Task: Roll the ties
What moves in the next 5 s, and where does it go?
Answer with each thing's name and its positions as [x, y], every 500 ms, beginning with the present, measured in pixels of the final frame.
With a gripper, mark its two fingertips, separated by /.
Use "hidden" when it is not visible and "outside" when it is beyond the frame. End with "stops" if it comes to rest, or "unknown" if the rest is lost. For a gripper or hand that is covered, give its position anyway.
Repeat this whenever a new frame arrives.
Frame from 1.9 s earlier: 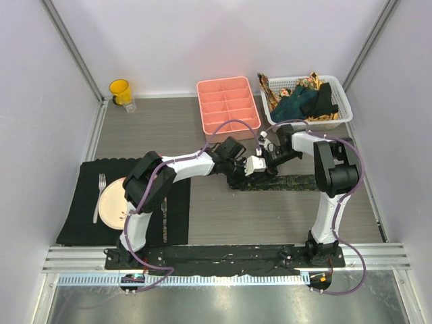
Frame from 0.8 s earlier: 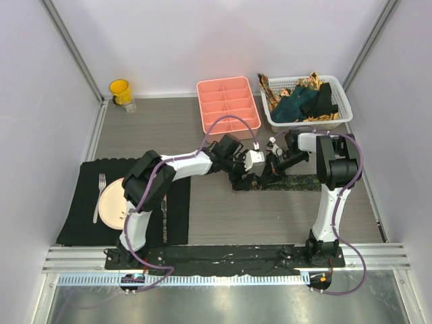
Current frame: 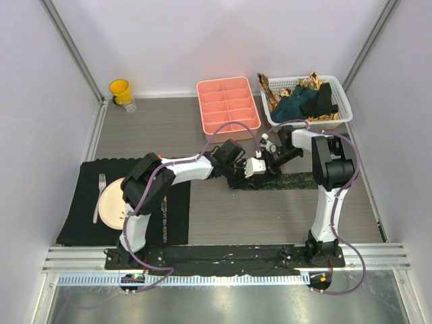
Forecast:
robot's left gripper: [245, 181]/[246, 188] [244, 181]/[245, 187] [244, 179]/[245, 193] [253, 175]/[255, 191] [253, 180]/[254, 191] [245, 188]/[247, 202] [251, 186]/[254, 198] [252, 184]/[255, 196] [253, 184]/[256, 194] stops
robot's right gripper: [254, 181]/[258, 183] [248, 179]/[252, 182] [258, 184]/[258, 184] [263, 186]/[263, 186] [261, 187]/[261, 187] [253, 196]/[253, 196] [253, 194]/[254, 194] [253, 193]/[253, 193] [253, 192]/[254, 192] [255, 189]/[257, 190] [266, 183]/[269, 184]

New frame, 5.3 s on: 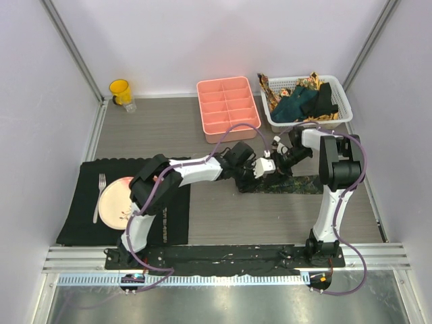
robot's right gripper: [266, 184]/[268, 185] [257, 177]/[261, 181] [250, 178]/[254, 183] [250, 182]/[250, 182] [249, 181]/[253, 184] [250, 183]/[250, 183] [252, 184]/[252, 184] [255, 185]/[256, 185] [257, 186]/[258, 186] [260, 187]/[260, 187] [256, 187]/[256, 187]

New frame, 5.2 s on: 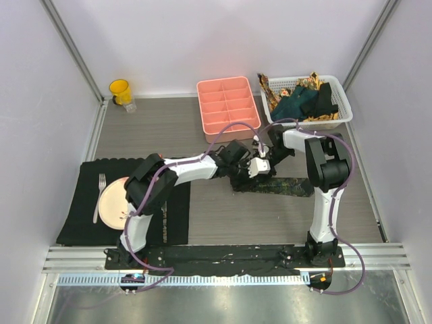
dark green patterned tie: [278, 186] [278, 186] [275, 183] [273, 178] [275, 180] [276, 180] [277, 180] [276, 181] [273, 183] [269, 187] [266, 188]
robot's left gripper: [247, 181]/[249, 191] [247, 181]/[248, 191] [245, 181]/[247, 190] [244, 181]/[247, 190] [244, 181]/[247, 190] [244, 181]/[247, 190] [243, 176]/[251, 195] [240, 164]/[248, 183] [243, 176]/[248, 195] [241, 187]/[242, 195] [239, 185]/[240, 191]
robot's right gripper: [251, 185]/[252, 185] [261, 179]/[264, 181] [266, 185]/[268, 186] [262, 177]/[267, 180] [248, 178]/[253, 182] [250, 182]/[250, 182] [253, 184]/[253, 184] [253, 184]/[253, 184] [251, 186]/[252, 186] [245, 188]/[245, 189] [249, 182]/[255, 185]

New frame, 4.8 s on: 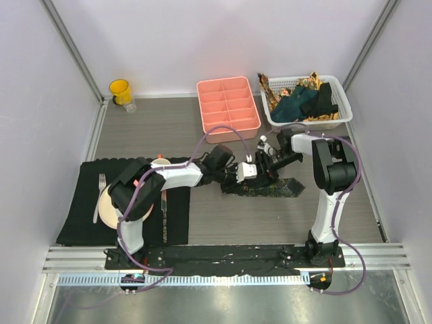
robot's left gripper: [240, 184]/[240, 190] [238, 185]/[239, 192] [232, 180]/[236, 196] [248, 182]/[249, 195] [240, 186]/[241, 193] [240, 186]/[241, 193] [237, 179]/[241, 194] [246, 180]/[249, 193] [245, 183]/[247, 190] [244, 180]/[246, 187] [242, 177]/[244, 184]
robot's right gripper: [249, 183]/[255, 187] [246, 186]/[247, 187] [252, 191]/[252, 191] [251, 190]/[251, 190] [247, 182]/[253, 185] [243, 187]/[244, 187] [251, 188]/[251, 188] [252, 188]/[252, 188] [255, 182]/[257, 183] [258, 182]/[259, 183] [258, 183]/[259, 183]

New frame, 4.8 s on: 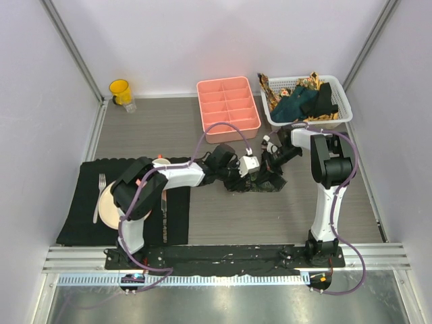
robot's left gripper: [241, 179]/[243, 186] [241, 177]/[243, 184] [241, 177]/[243, 185] [241, 177]/[243, 185] [241, 181]/[244, 187] [239, 179]/[242, 186] [238, 175]/[240, 182] [238, 175]/[240, 183] [237, 174]/[240, 186] [242, 173]/[245, 189] [249, 175]/[250, 189]
robot's right gripper: [258, 183]/[258, 183] [260, 173]/[265, 175] [257, 170]/[263, 172] [258, 172]/[259, 172] [261, 185]/[261, 185] [261, 185]/[261, 185] [260, 175]/[265, 178] [244, 176]/[249, 179] [249, 180]/[249, 180] [255, 184]/[255, 184] [255, 183]/[256, 184]

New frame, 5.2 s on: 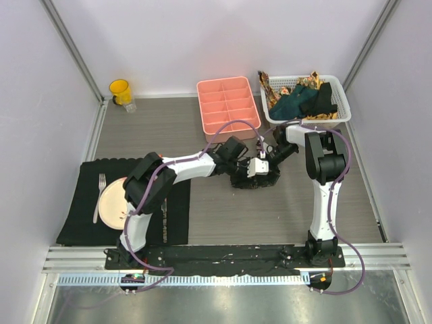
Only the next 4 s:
robot's right gripper: [255, 183]/[256, 184] [256, 175]/[260, 177] [259, 177]/[260, 178] [254, 173]/[261, 177] [247, 172]/[252, 175] [252, 178]/[252, 178] [250, 174]/[256, 180] [250, 179]/[250, 179] [255, 182]/[255, 182]

